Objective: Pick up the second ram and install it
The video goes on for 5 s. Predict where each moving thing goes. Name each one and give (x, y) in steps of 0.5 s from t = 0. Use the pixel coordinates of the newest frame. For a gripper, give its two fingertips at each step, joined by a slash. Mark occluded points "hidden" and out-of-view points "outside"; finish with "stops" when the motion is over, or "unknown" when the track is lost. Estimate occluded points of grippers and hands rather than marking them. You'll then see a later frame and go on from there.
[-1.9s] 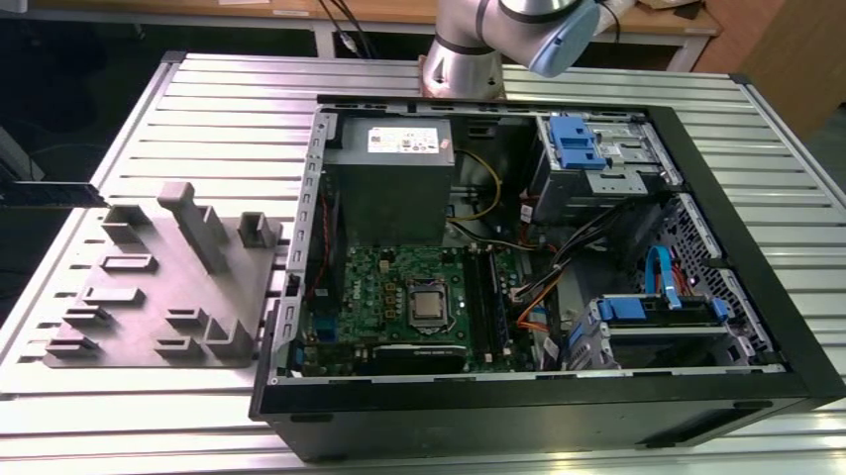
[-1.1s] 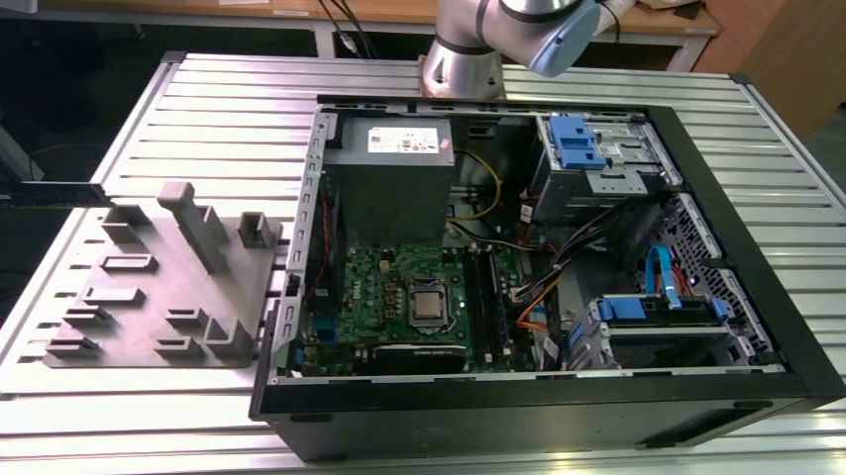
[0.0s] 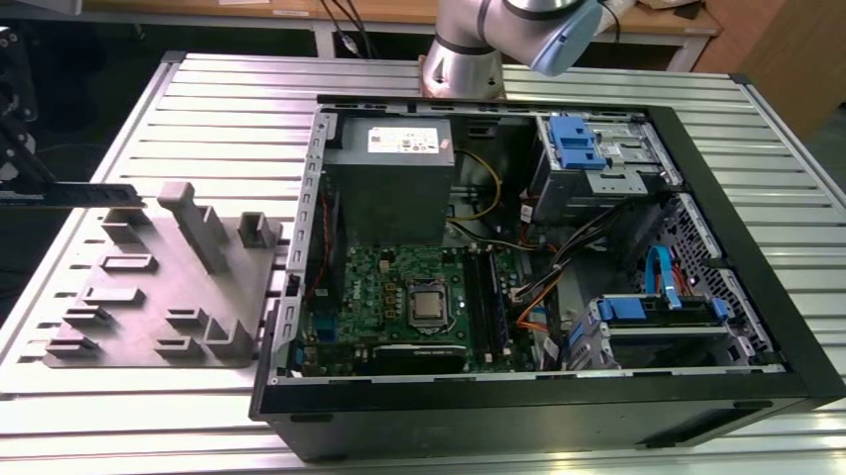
RAM stick: (49, 195) (66, 195) (81, 196) (94, 197) (107, 197) (120, 197) (137, 197) (155, 197) (174, 197) (192, 197) (208, 197)
gripper: (36, 200)/(36, 200) (52, 200)/(52, 200) (66, 200)/(66, 200) (81, 200)/(81, 200) (96, 200)/(96, 200) (112, 200)/(112, 200) (128, 200)/(128, 200) (145, 200)/(145, 200) (164, 200)/(164, 200) (184, 200)/(184, 200) (204, 200)/(204, 200)

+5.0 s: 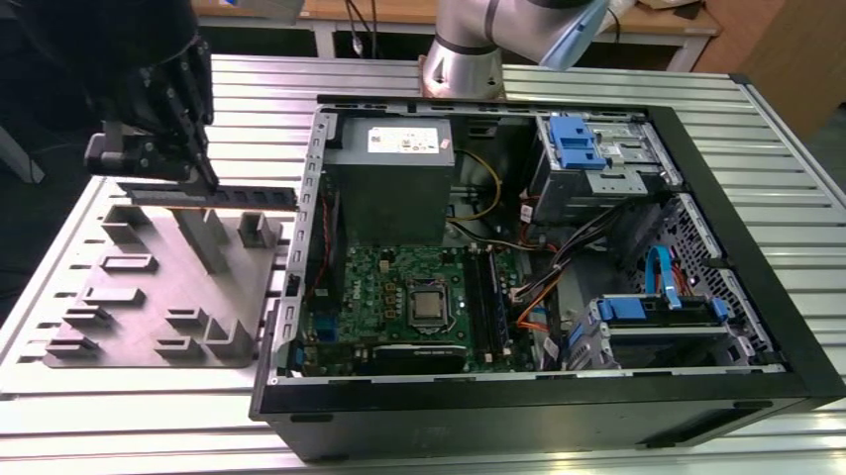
RAM stick: (208, 197) (231, 197) (249, 197) (269, 197) (289, 197) (309, 197) (330, 197) (348, 197) (364, 197) (379, 197) (394, 197)
gripper: (204, 200)/(204, 200) (224, 200)/(224, 200) (245, 199)/(245, 199) (265, 199)/(265, 199) (285, 199)/(285, 199) (304, 199)/(304, 199) (323, 199)/(323, 199) (341, 199)/(341, 199) (359, 199)/(359, 199) (376, 198)/(376, 198) (389, 198)/(389, 198)

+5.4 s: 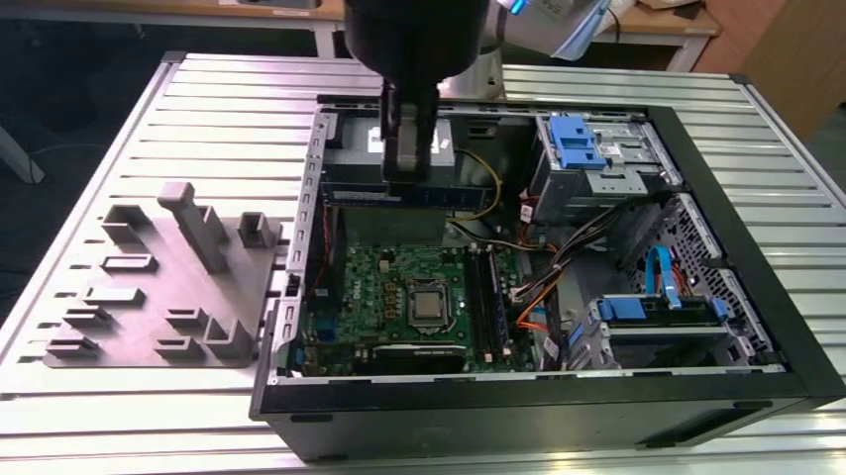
RAM stick: (406, 197) (417, 201) (428, 205) (438, 208) (449, 212) (450, 219) (450, 226) (451, 232) (450, 237) stops
gripper: (401, 198)/(401, 198) (415, 200)/(415, 200) (427, 204)/(427, 204) (438, 208)/(438, 208) (444, 214)/(444, 214) (446, 220)/(446, 220) (446, 226)/(446, 226) (446, 232)/(446, 232) (446, 237)/(446, 237) stops

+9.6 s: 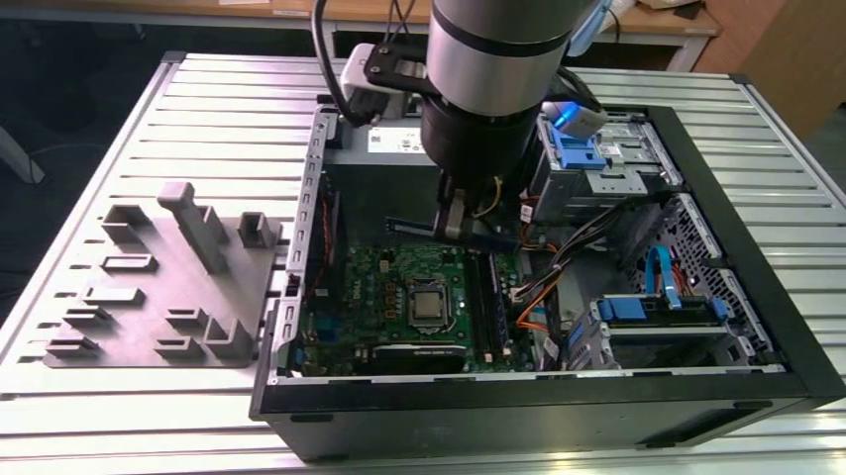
RAM stick: (453, 236) (455, 237) (457, 237) (460, 237) (462, 238) (464, 239) (466, 240) (468, 241) stops
gripper: (447, 236)/(447, 236) (449, 236)/(449, 236) (451, 236)/(451, 236) (453, 236)/(453, 236) (454, 237)/(454, 237) (456, 237)/(456, 237) (459, 238)/(459, 238) (461, 239)/(461, 239) stops

